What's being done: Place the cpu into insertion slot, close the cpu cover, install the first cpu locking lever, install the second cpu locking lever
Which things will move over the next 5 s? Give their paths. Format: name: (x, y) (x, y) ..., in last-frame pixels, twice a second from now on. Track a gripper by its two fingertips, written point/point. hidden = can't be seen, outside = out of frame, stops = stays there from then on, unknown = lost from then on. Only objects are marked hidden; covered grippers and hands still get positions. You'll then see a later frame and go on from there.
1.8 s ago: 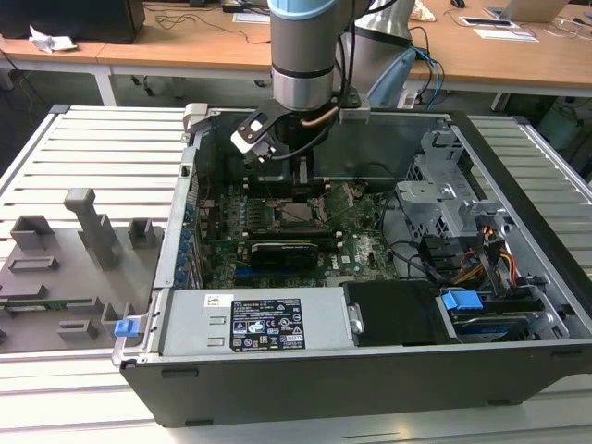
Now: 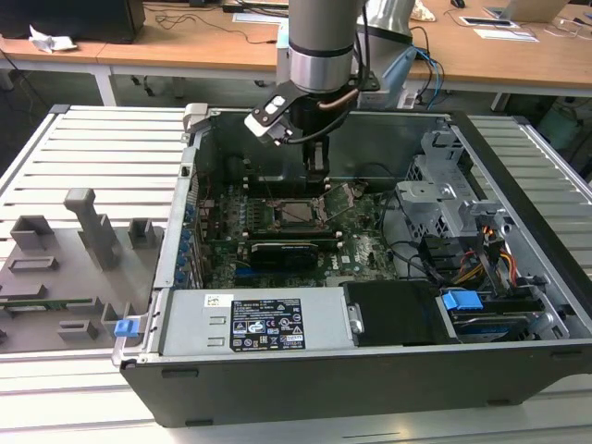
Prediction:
gripper: (310, 192)/(310, 192) (314, 189)/(314, 188) (317, 188)/(317, 188) (322, 188)/(321, 188) (325, 188)/(325, 188) (331, 188)/(331, 188) (334, 188)/(334, 188) (337, 188)/(337, 188) (343, 188)/(343, 188) (347, 188)/(347, 188) (351, 189)/(351, 188)

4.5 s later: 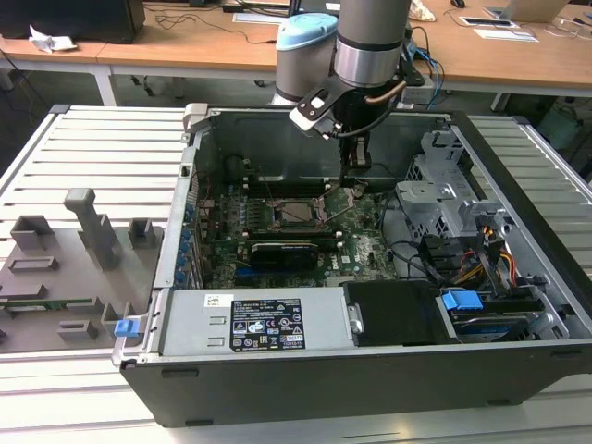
gripper: (347, 188)/(347, 188) (351, 189)/(351, 188) (358, 189)/(357, 189) (362, 191)/(362, 191) (363, 195)/(363, 195) (356, 196)/(356, 195) (354, 196)/(354, 195) (351, 196)/(351, 195) stops

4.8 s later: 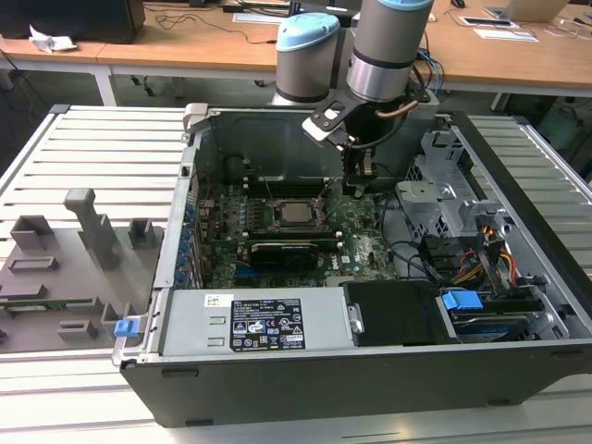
gripper: (348, 196)/(347, 195) (346, 196)/(346, 195) (345, 196)/(345, 195) (344, 196)/(344, 195) (343, 196)/(343, 195) (341, 196)/(341, 195) (340, 196)/(340, 195) (338, 196)/(338, 195) (337, 196)/(337, 195) stops

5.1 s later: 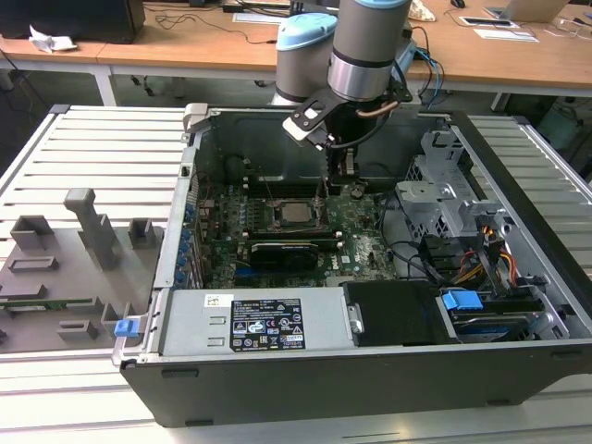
metal CPU socket cover: (318, 195) (316, 195) (310, 199) (300, 210) stops
gripper: (333, 196)/(333, 196) (329, 196)/(329, 196) (325, 196)/(324, 196) (318, 197)/(318, 196) (308, 199)/(308, 199) (305, 202)/(305, 201) (302, 206)/(302, 206) (297, 209)/(297, 208) (291, 211)/(291, 211) (288, 214)/(288, 213) (288, 216)/(288, 216)

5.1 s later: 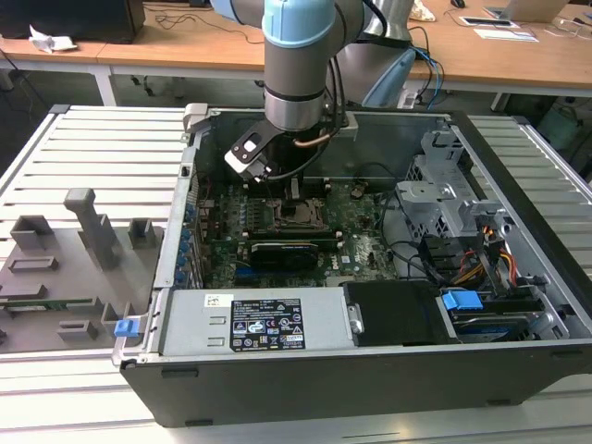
gripper: (288, 216)/(288, 216) (290, 216)/(290, 215) (294, 213)/(294, 213) (298, 213)/(298, 213) (301, 213)/(301, 213) (301, 213)/(301, 212) (301, 212)/(301, 212) (302, 211)/(301, 211) (302, 209)/(302, 209) stops

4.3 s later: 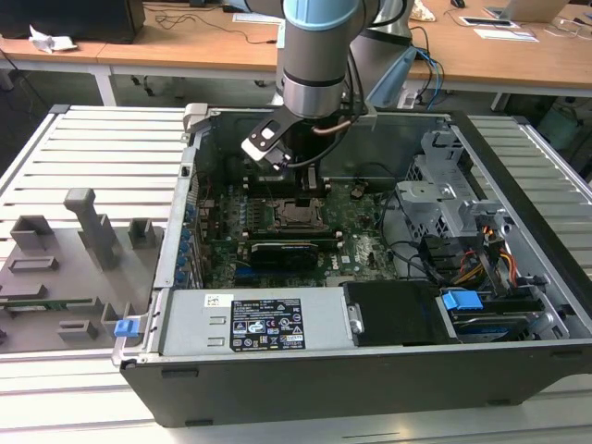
gripper: (302, 208)/(302, 207) (302, 206)/(302, 205) (303, 202)/(303, 202) (303, 196)/(303, 195) (304, 190)/(304, 190) (305, 183)/(305, 182) stops

